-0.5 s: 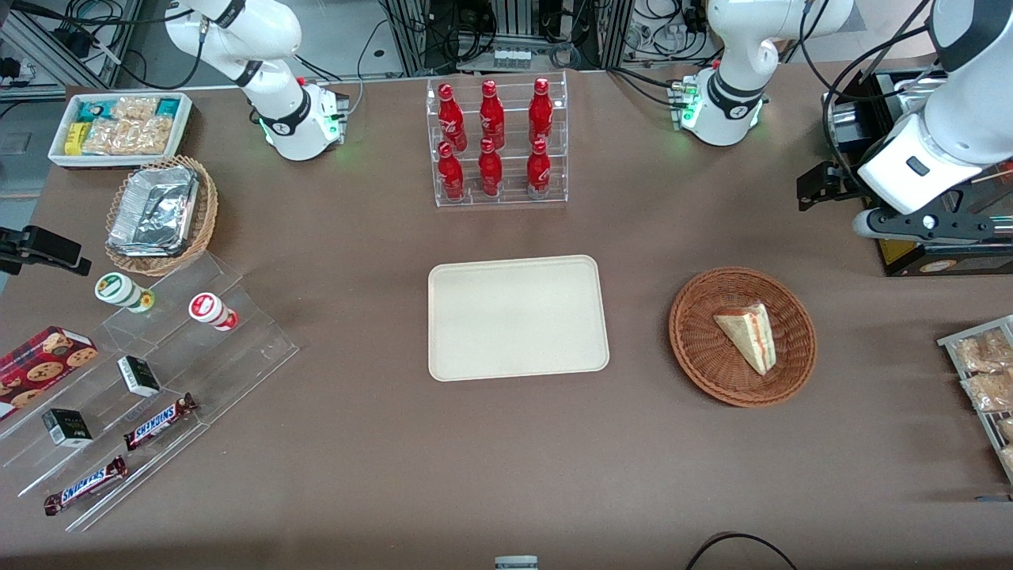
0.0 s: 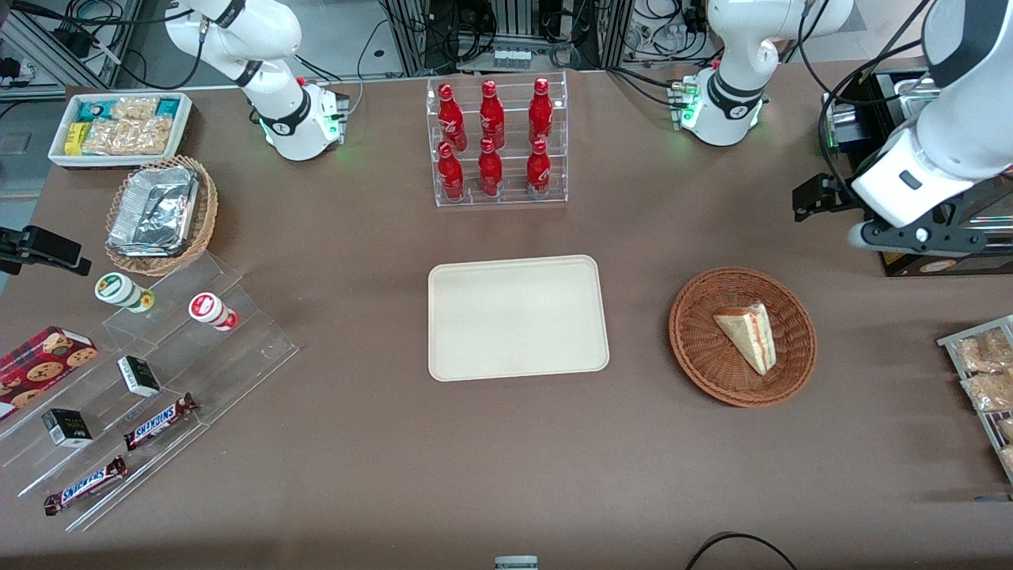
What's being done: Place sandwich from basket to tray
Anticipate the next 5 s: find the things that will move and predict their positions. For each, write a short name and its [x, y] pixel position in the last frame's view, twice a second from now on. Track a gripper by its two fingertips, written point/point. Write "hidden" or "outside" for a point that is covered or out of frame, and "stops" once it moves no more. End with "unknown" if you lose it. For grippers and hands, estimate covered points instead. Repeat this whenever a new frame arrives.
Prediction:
triangular sandwich: [749, 336] [749, 336] [749, 336] [749, 336] [749, 336] [749, 336] [749, 336] [750, 334] [754, 329] [719, 329] [613, 332]
gripper: [799, 216]/[862, 221] [764, 269]/[820, 275] [735, 304]/[784, 308] [733, 313]/[779, 309] [737, 321]/[772, 297] [742, 321]/[775, 294] [735, 334]/[766, 308] [735, 332]/[757, 315] [754, 317]/[763, 310] [715, 314]/[723, 311] [609, 315]/[618, 314]

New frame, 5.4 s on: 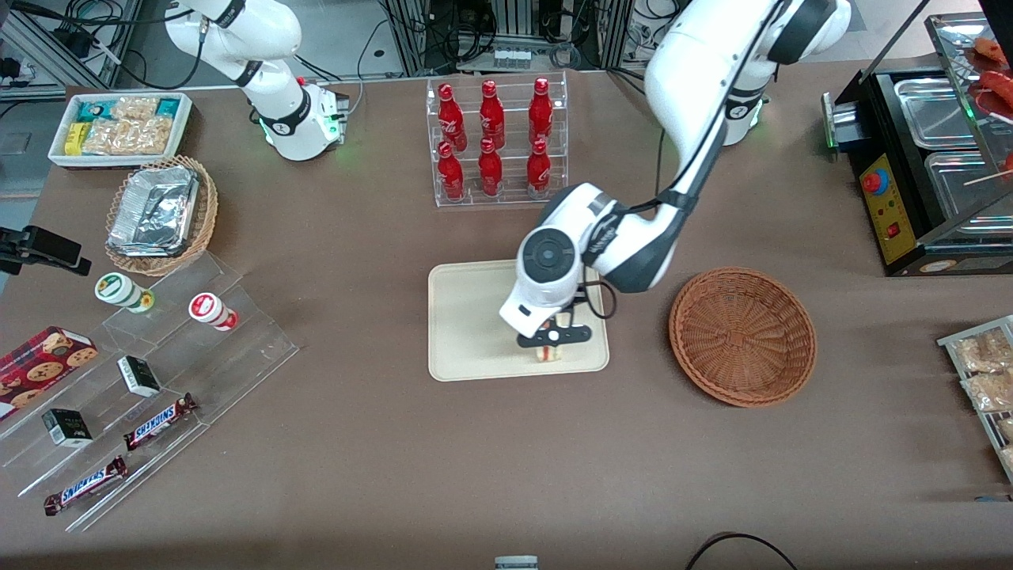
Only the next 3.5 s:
triangular sandwich: [548, 326] [528, 322] [518, 319] stops
gripper: [547, 309]/[555, 308] [515, 306]/[522, 305] [515, 303]/[522, 301] [510, 301]/[517, 299] [493, 302]/[524, 294] [496, 287]/[544, 277] [585, 300]/[636, 292] [683, 285]/[738, 284]

